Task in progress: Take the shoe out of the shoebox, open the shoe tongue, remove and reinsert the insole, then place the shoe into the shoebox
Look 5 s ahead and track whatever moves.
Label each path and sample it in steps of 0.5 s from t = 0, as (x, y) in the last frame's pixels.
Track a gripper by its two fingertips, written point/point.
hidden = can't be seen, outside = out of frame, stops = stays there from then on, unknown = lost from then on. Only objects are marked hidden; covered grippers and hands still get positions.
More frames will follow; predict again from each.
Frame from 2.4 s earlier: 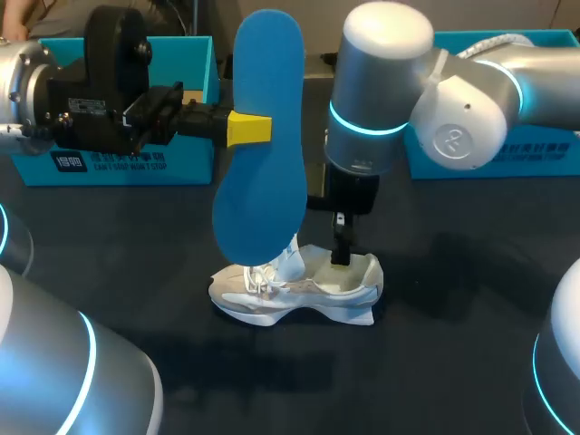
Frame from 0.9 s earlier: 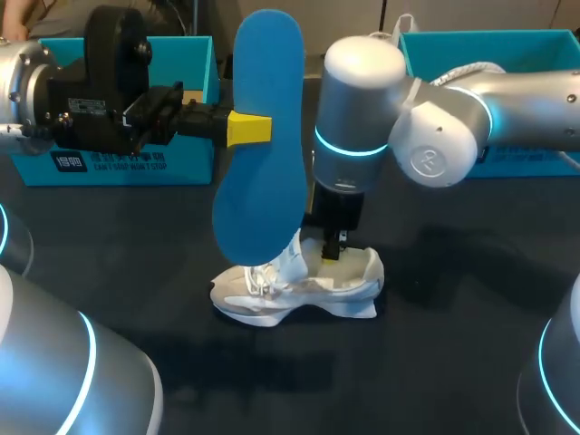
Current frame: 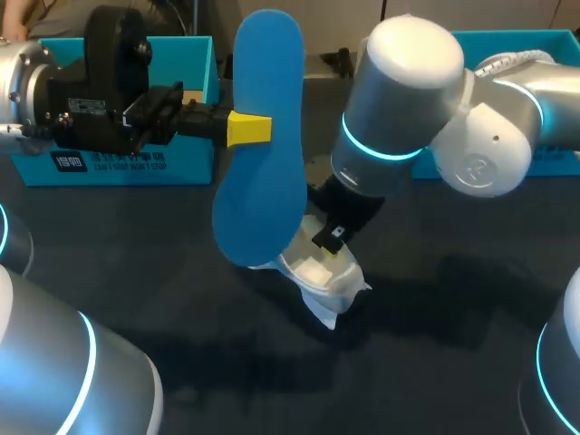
white sneaker: (297, 260) (303, 255) (311, 249) (310, 253) (311, 260) (311, 264) stops
robot's right gripper: (331, 254)/(332, 253) (332, 251)/(333, 250) (342, 260)/(345, 259) (333, 272)/(335, 272) (332, 280)/(334, 280) (331, 285)/(335, 285) (312, 276)/(349, 282) (321, 263)/(367, 271) (316, 224)/(357, 242) (345, 197)/(380, 221) (349, 182)/(377, 211)

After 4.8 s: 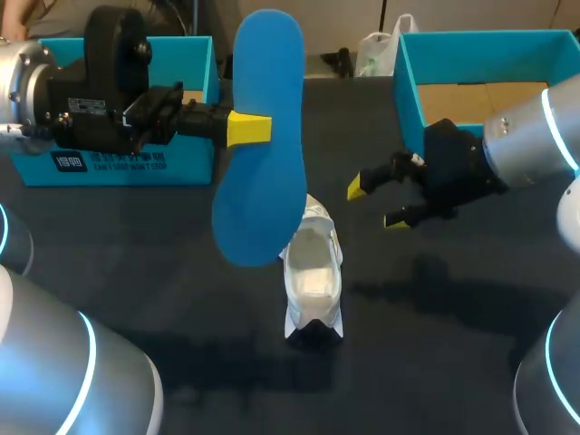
black and blue insole: (264, 143) (263, 140) (239, 107) (251, 112) (261, 131) (269, 147) (275, 159) (282, 169) (289, 178) (295, 186) (298, 185)
robot's left gripper: (271, 127)/(271, 128) (270, 123)/(269, 125) (243, 107)/(243, 110) (252, 108)/(252, 112) (268, 135)/(268, 138) (270, 161)/(270, 163) (276, 160)/(276, 162) (289, 186)/(289, 187) (296, 195)/(296, 197) (303, 199)/(302, 200) (307, 197)/(307, 198)
robot's right gripper: (350, 197)/(383, 222) (349, 163)/(371, 196) (342, 161)/(358, 198) (342, 162)/(357, 199) (341, 162)/(357, 199) (342, 162)/(357, 199) (342, 162)/(357, 199) (341, 162)/(356, 199) (331, 161)/(346, 195) (320, 156)/(334, 189) (314, 156)/(327, 190)

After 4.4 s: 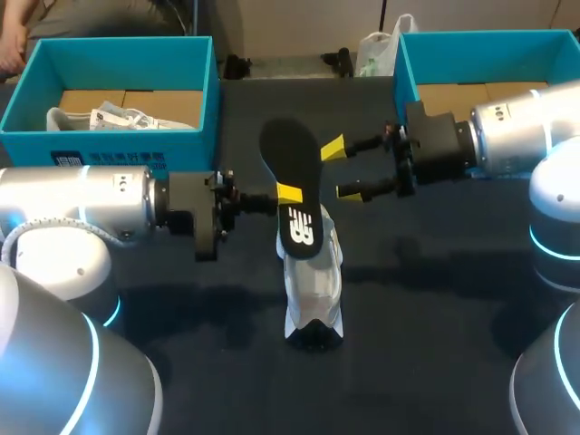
black and blue insole: (295, 186) (297, 185) (300, 185) (301, 185) (301, 185) (301, 186) (303, 192) (304, 199) (305, 208) (305, 213) (304, 214)
robot's left gripper: (301, 198)/(301, 199) (307, 197)/(307, 198) (308, 197)/(307, 198) (308, 196)/(308, 197) (308, 196)/(308, 197) (308, 196)/(308, 198) (302, 189)/(300, 200) (253, 159)/(242, 194) (229, 138)/(211, 174) (220, 98)/(193, 130) (245, 98)/(208, 130)
robot's right gripper: (322, 159)/(336, 192) (315, 155)/(328, 189) (311, 160)/(319, 182) (305, 169)/(310, 183) (302, 170)/(305, 181) (300, 173)/(300, 176) (300, 174)/(300, 175) (304, 187)/(304, 189) (304, 197)/(305, 198) (304, 203)/(305, 204) (304, 202)/(304, 204)

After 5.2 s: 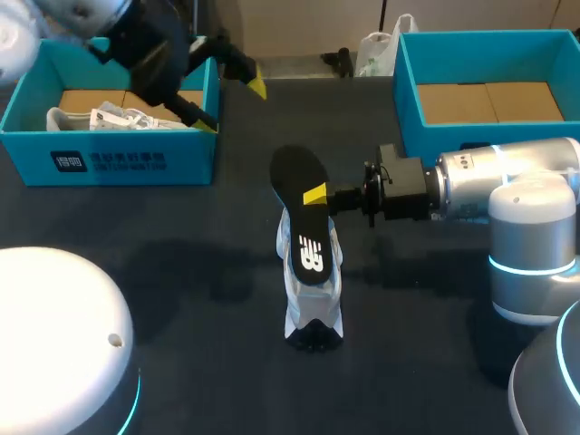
robot's left gripper: (264, 96)/(220, 127) (296, 103)/(243, 122) (322, 111)/(265, 119) (321, 113)/(265, 118) (275, 118)/(224, 139) (252, 116)/(216, 153) (228, 120)/(215, 166) (225, 117)/(220, 164) (219, 124)/(219, 171) (220, 141)/(222, 183) (243, 164)/(244, 206)

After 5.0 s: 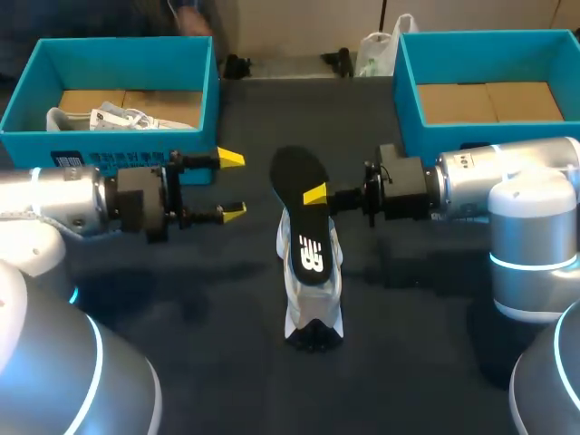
black and blue insole: (304, 214) (304, 214) (304, 214) (304, 214) (304, 214) (304, 215) (298, 218) (275, 232) (240, 250) (227, 253) (237, 270)
robot's left gripper: (243, 164)/(244, 206) (273, 175)/(275, 205) (292, 179)/(293, 197) (301, 179)/(302, 192) (305, 182)/(305, 190) (305, 186)/(306, 190) (302, 186)/(302, 188) (280, 198)/(280, 201) (252, 228)/(252, 230) (241, 221)/(240, 224) (254, 236)/(253, 239)
robot's right gripper: (304, 202)/(304, 204) (304, 202)/(304, 204) (304, 202)/(304, 204) (304, 202)/(304, 204) (304, 202)/(304, 204) (304, 202)/(304, 204) (305, 200)/(309, 213) (340, 202)/(349, 222) (352, 220)/(364, 228) (358, 218)/(373, 219) (376, 250)/(391, 237)

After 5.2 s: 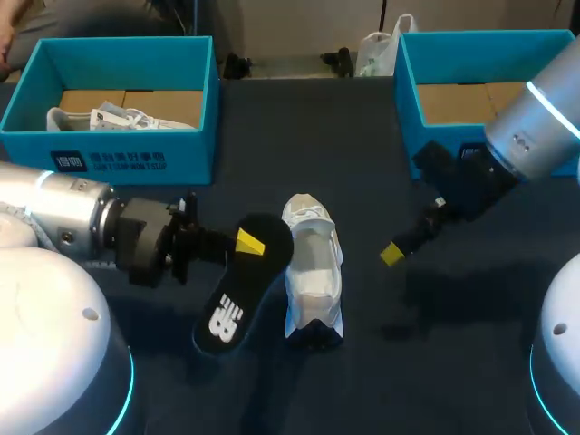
black and blue insole: (245, 282) (250, 287) (255, 292) (258, 297) (263, 303) (268, 304) (271, 303) (274, 301) (275, 304) stops
robot's left gripper: (262, 252)/(262, 255) (265, 257)/(265, 260) (272, 268)/(272, 272) (273, 277)/(273, 280) (277, 277)/(277, 281) (288, 281)/(288, 284) (291, 280)/(290, 284) (290, 280)/(290, 284) (288, 282)/(288, 286) (294, 285)/(294, 289) (295, 285)/(294, 288)
robot's right gripper: (387, 263)/(407, 250) (396, 279)/(419, 260) (363, 299)/(392, 271) (363, 303)/(379, 264) (368, 301)/(376, 259) (365, 306)/(372, 263) (359, 306)/(365, 263) (357, 303)/(362, 260) (349, 302)/(355, 260) stops

